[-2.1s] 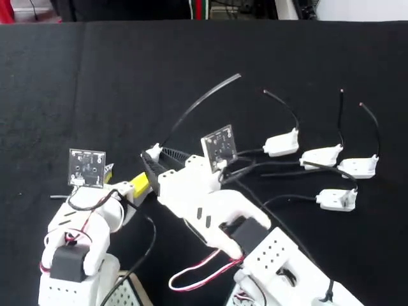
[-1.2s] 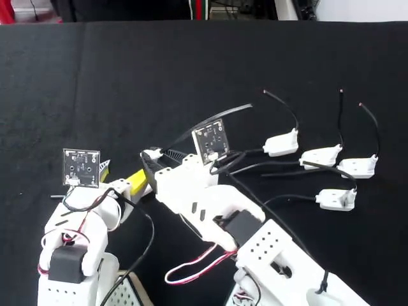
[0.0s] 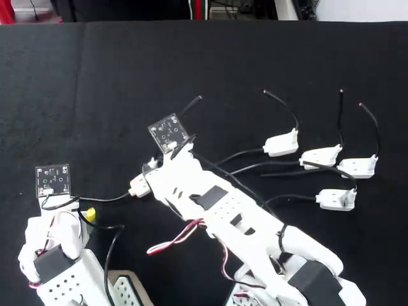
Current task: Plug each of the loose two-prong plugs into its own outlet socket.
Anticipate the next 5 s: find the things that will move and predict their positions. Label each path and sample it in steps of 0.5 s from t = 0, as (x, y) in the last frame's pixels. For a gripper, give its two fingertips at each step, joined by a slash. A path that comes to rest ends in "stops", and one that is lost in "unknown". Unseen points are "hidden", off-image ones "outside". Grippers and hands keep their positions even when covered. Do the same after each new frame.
white socket with plug and black cords: (145, 181) (145, 181) (146, 183) (147, 185) (148, 186) (146, 188) (150, 189) (204, 176) (259, 163) (290, 155) (285, 155)
white socket with plug and black cords: (282, 143) (282, 143) (282, 143) (282, 143) (282, 143) (282, 143) (289, 142) (325, 132) (361, 122) (383, 117) (382, 117)
left gripper: (61, 205)/(92, 210) (61, 205)/(92, 210) (61, 205)/(92, 209) (61, 205)/(92, 209) (61, 205)/(92, 209) (61, 205)/(92, 209) (61, 205)/(92, 209) (61, 205)/(92, 209) (61, 205)/(91, 208) (61, 205)/(87, 207) (60, 205)/(75, 206)
right gripper: (146, 167)/(160, 159) (150, 163)/(162, 156) (151, 164)/(162, 157) (152, 166)/(163, 158) (152, 166)/(164, 159) (152, 169)/(163, 162) (158, 172)/(169, 166) (213, 162)/(226, 157) (269, 151)/(283, 148) (290, 149)/(305, 146) (261, 161)/(275, 153)

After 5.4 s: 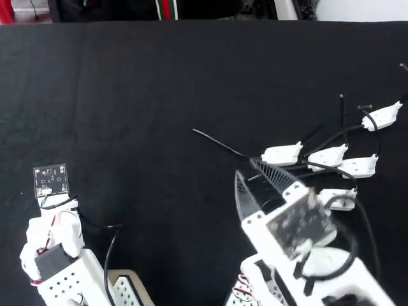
left gripper: (60, 205)/(66, 205) (49, 212)/(54, 211) (39, 217)/(44, 215) (38, 216)/(43, 213) (52, 207)/(58, 205) (85, 199)/(90, 198) (91, 199)/(97, 199) stops
right gripper: (237, 171)/(251, 159) (244, 186)/(254, 180) (250, 199)/(256, 196) stops

